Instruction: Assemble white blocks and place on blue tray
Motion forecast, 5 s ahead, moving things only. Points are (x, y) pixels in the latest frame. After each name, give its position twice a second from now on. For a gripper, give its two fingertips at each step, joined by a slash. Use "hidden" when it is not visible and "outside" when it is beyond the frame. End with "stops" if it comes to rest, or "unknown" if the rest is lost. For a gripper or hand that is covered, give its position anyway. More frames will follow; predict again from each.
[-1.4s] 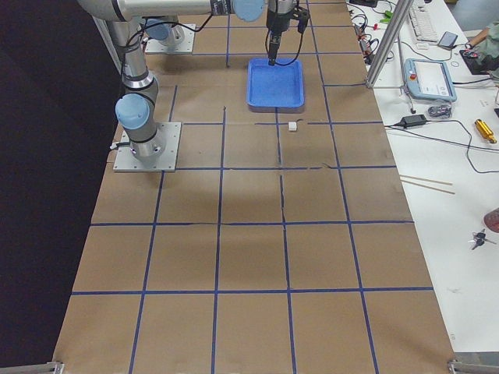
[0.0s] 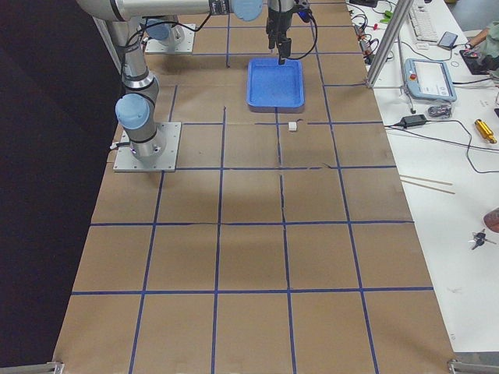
robot's left gripper: outside outside outside outside outside (295, 1)/(279, 2) (295, 13)/(280, 13) (293, 21)/(279, 22) (292, 28)/(278, 28) (291, 30)/(279, 30) (289, 28)/(283, 28)
robot's right gripper: (272, 50)/(281, 65) (280, 63)/(303, 69) (286, 81)/(310, 80) (288, 89)/(311, 87) (293, 105)/(314, 103) (295, 114)/(315, 111) (287, 122)/(306, 120) (283, 123)/(302, 122) (281, 124)/(300, 124) (281, 125)/(298, 125) (282, 127)/(296, 127)

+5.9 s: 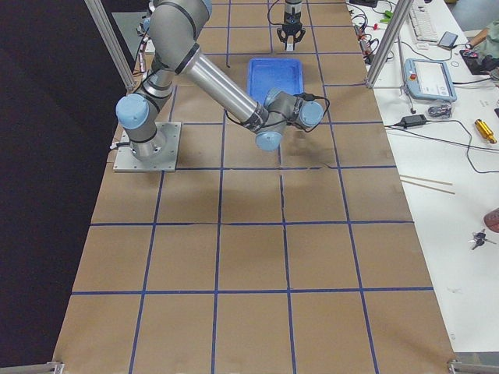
white block: (289, 47) (284, 56) (278, 66) hidden hidden hidden hidden hidden hidden hidden hidden
robot's left gripper: (292, 50)/(286, 50) (281, 68)/(274, 68) (276, 77)/(270, 77) (277, 82)/(270, 82) (277, 82)/(267, 82) (280, 72)/(264, 73) (272, 44)/(256, 45) (266, 19)/(251, 23) (266, 0)/(256, 9) outside outside
robot's right gripper: (292, 124)/(300, 123) (297, 114)/(305, 114) (291, 110)/(299, 110) (288, 108)/(296, 109) (288, 108)/(296, 108) (284, 105)/(292, 105) (277, 98)/(285, 98) (271, 88)/(278, 88) (269, 84)/(276, 84) stops

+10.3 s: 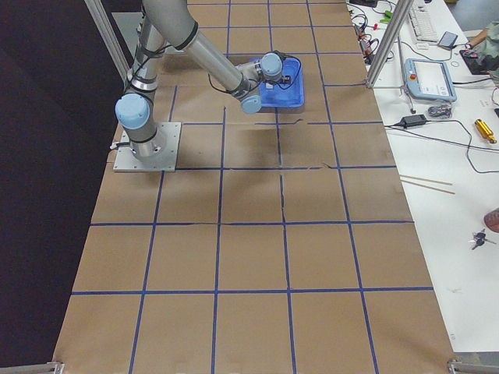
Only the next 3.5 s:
robot's right gripper: (266, 82)/(283, 84) (267, 79)/(285, 82) (271, 74)/(287, 83) (276, 72)/(285, 86) (277, 64)/(281, 78) (272, 57)/(274, 71) (271, 50)/(272, 65) (271, 49)/(272, 64)

